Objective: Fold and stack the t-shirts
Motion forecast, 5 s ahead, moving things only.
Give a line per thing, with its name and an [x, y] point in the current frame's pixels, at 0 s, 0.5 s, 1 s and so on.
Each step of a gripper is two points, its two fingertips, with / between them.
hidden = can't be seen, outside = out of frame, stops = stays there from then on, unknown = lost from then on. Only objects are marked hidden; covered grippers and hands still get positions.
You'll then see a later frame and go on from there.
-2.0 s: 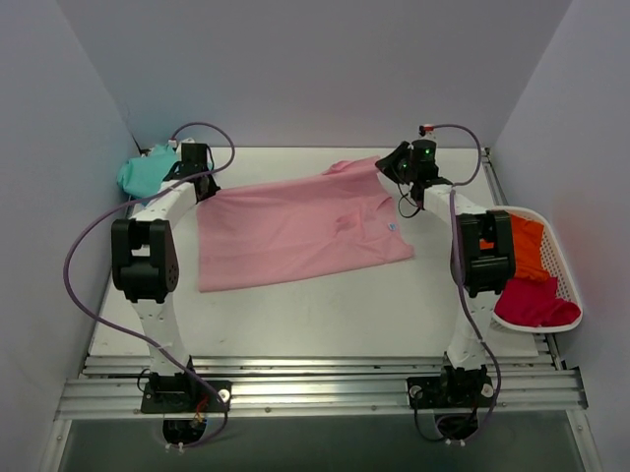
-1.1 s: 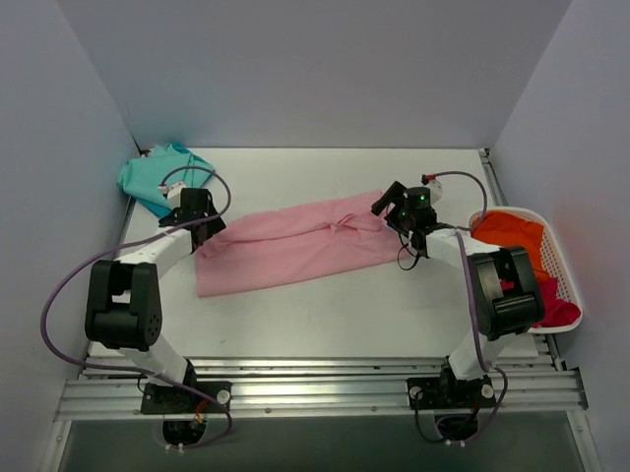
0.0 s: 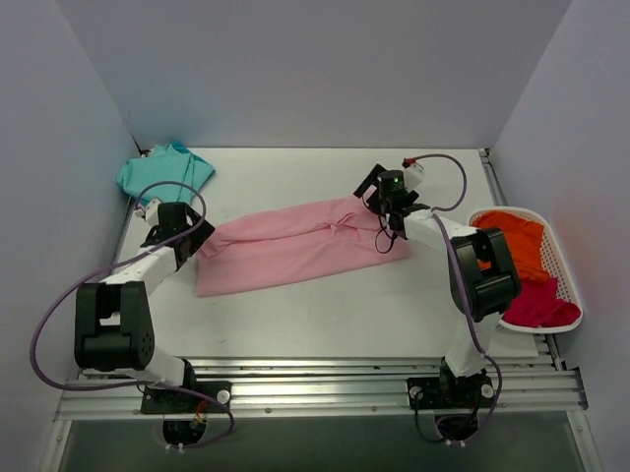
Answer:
robot's left gripper: [187, 252]/[208, 229] [194, 231]/[209, 208] [198, 225]/[210, 201] [202, 238]/[212, 214] [208, 243]/[218, 222] [214, 238]/[216, 234] [207, 211]/[208, 210] [209, 243]/[227, 233] [186, 260]/[211, 239] [177, 252]/[197, 231] [185, 235]/[202, 218]
robot's right gripper: [360, 189]/[382, 206] [360, 183]/[381, 200] [362, 183]/[383, 200] [364, 184]/[384, 200] [369, 186]/[388, 203] [373, 186]/[392, 203] [372, 189]/[391, 206] [371, 189]/[390, 206] [371, 194]/[390, 210] stops

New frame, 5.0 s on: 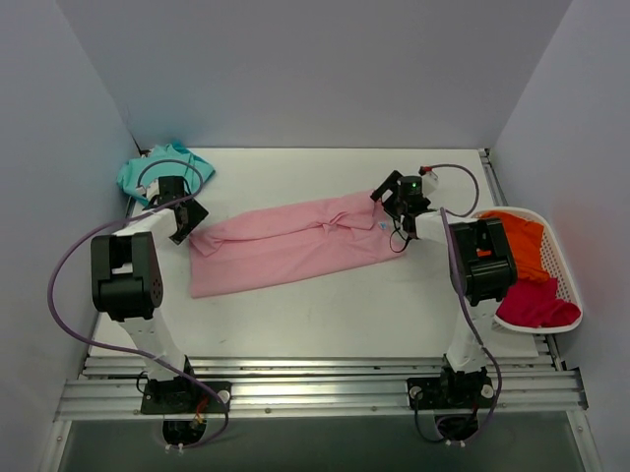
pink t-shirt: [294, 245] [292, 243] [282, 239] [282, 239] [282, 238] [282, 238] [282, 238] [285, 238] [300, 231] [303, 231] [303, 240]
robot's left gripper: [185, 235]/[202, 218] [200, 229]/[200, 229] [183, 225]/[183, 225] [188, 223]/[188, 223] [188, 222]/[188, 222] [188, 222]/[188, 222] [188, 222]/[188, 222] [188, 222]/[188, 222] [211, 245]/[211, 245] [236, 269]/[236, 269] [252, 290]/[252, 290]
robot's right gripper: [376, 193]/[394, 210] [380, 194]/[398, 211] [382, 195]/[398, 211] [367, 204]/[381, 217] [376, 218]/[376, 218] [373, 204]/[388, 218] [364, 206]/[378, 218] [369, 217]/[369, 217] [381, 181]/[381, 181] [344, 158]/[344, 158] [312, 154]/[329, 165]

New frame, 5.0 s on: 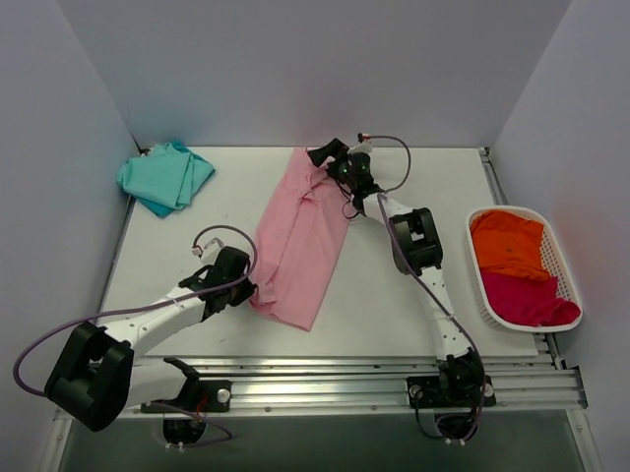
pink t-shirt: [302, 240] [318, 243] [332, 236] [341, 227] [344, 232] [344, 238] stops
robot's left gripper: [252, 290]/[252, 290] [277, 294]/[277, 294] [315, 289]/[315, 289] [342, 274]/[342, 274] [306, 307]/[308, 306] [308, 310]/[332, 303] [284, 297]/[309, 290] [312, 299]/[332, 295] [314, 303]/[324, 302] [300, 313]/[310, 311] [297, 315]/[314, 311]
robot's right gripper: [310, 152]/[326, 163] [398, 158]/[418, 179] [366, 255]/[392, 271] [373, 267]/[401, 283] [368, 288]/[397, 301] [368, 292]/[397, 304] [368, 294]/[397, 307] [364, 296]/[394, 308] [366, 295]/[396, 308] [369, 299]/[398, 312] [369, 305]/[398, 317]

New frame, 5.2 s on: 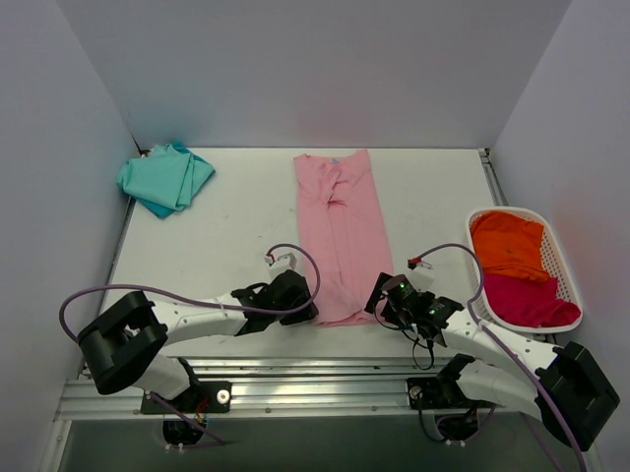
pink t-shirt: [344, 238] [342, 239] [340, 240] [340, 241] [339, 243] [333, 238] [331, 225] [330, 218] [329, 210] [329, 203] [329, 203]
robot's left gripper: [303, 314]/[318, 311] [316, 314]/[316, 314] [303, 310]/[303, 310] [301, 315]/[301, 315] [298, 314]/[298, 314] [289, 300]/[289, 300] [293, 255]/[293, 255] [295, 240]/[295, 240] [295, 212]/[298, 210] [276, 185]/[293, 170] [246, 229]/[266, 212]
robot's right gripper: [369, 305]/[398, 317] [369, 305]/[397, 317] [373, 309]/[395, 320] [378, 321]/[380, 322] [382, 324]/[382, 324] [377, 303]/[377, 303] [364, 271]/[364, 271] [366, 241]/[366, 241] [360, 219]/[360, 219] [368, 174]/[394, 189] [379, 227]/[405, 244]

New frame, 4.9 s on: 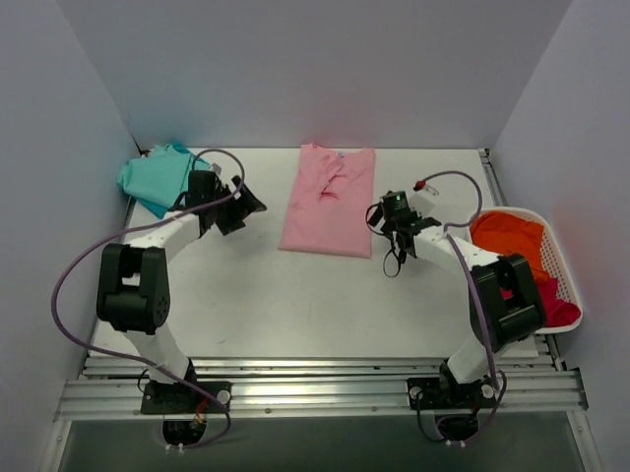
pink t-shirt: [329, 203] [329, 203] [329, 202] [329, 201] [330, 201] [328, 212] [326, 224] [324, 221] [327, 221] [330, 208] [327, 200]
robot's left gripper: [246, 223]/[266, 206] [275, 243]/[292, 226] [279, 241]/[293, 223] [281, 243]/[291, 231] [290, 244]/[291, 244] [289, 256]/[289, 256] [284, 265]/[284, 265] [283, 229]/[283, 229] [290, 225]/[290, 225] [289, 191]/[293, 188] [256, 174]/[273, 156]
robot's right gripper: [379, 221]/[405, 238] [369, 244]/[391, 260] [358, 246]/[365, 251] [361, 251]/[361, 251] [361, 249]/[361, 249] [366, 256]/[366, 256] [372, 258]/[372, 258] [370, 223]/[370, 223] [370, 216]/[370, 216] [360, 178]/[362, 179] [359, 164]/[384, 181]

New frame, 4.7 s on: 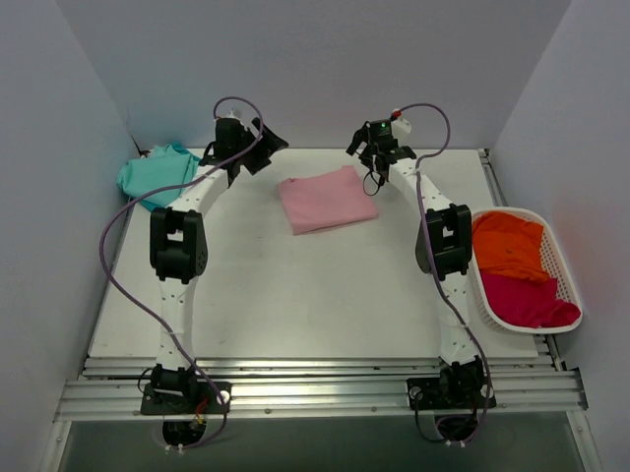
pink t-shirt: [327, 200] [327, 200] [327, 200] [327, 200] [332, 201] [291, 187] [250, 175] [212, 176] [194, 178] stops
robot's left gripper: [271, 159]/[288, 142] [248, 197]/[268, 179] [261, 227]/[281, 209] [276, 213]/[293, 195] [303, 208]/[303, 207] [279, 184]/[279, 184] [227, 156]/[227, 155] [168, 154]/[172, 151] [131, 176]/[150, 154] [156, 178]/[184, 159] [159, 212]/[190, 196]
robot's right gripper: [352, 149]/[375, 165] [364, 160]/[389, 177] [398, 153]/[421, 176] [416, 149]/[437, 173] [419, 157]/[438, 182] [420, 162]/[438, 187] [416, 159]/[431, 183] [408, 165]/[423, 188] [395, 166]/[412, 188] [347, 166]/[372, 178] [343, 171]/[369, 181]

